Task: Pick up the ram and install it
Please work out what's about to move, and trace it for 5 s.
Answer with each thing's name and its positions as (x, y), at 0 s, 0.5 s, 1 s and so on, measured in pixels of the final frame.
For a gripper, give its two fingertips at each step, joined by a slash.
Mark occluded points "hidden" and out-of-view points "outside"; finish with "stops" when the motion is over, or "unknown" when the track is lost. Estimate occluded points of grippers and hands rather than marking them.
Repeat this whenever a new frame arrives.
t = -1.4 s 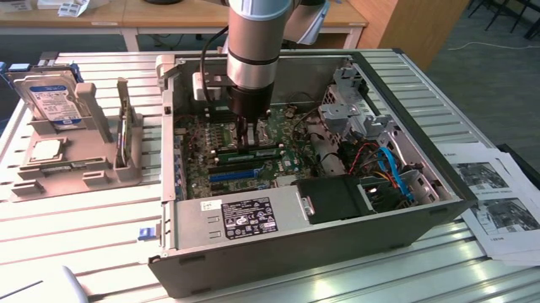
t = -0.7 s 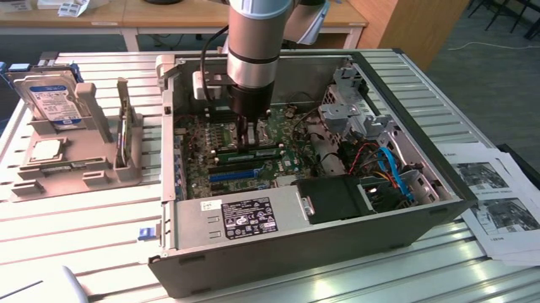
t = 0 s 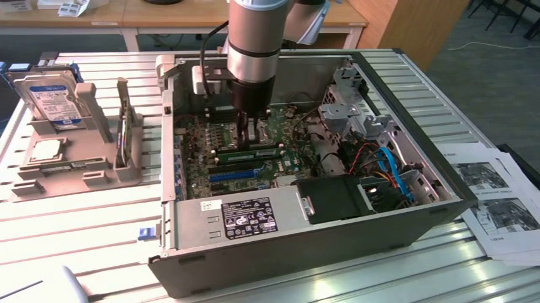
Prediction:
black robot gripper: (244, 149)/(244, 146) (244, 146)/(244, 143) (244, 142)/(244, 140) (245, 138)/(245, 136) (245, 134)/(245, 132) (245, 130)/(245, 128) (245, 126)/(245, 123) (246, 122)/(246, 119) (246, 117)/(246, 115) (246, 113)/(246, 110) (246, 111)/(246, 108)

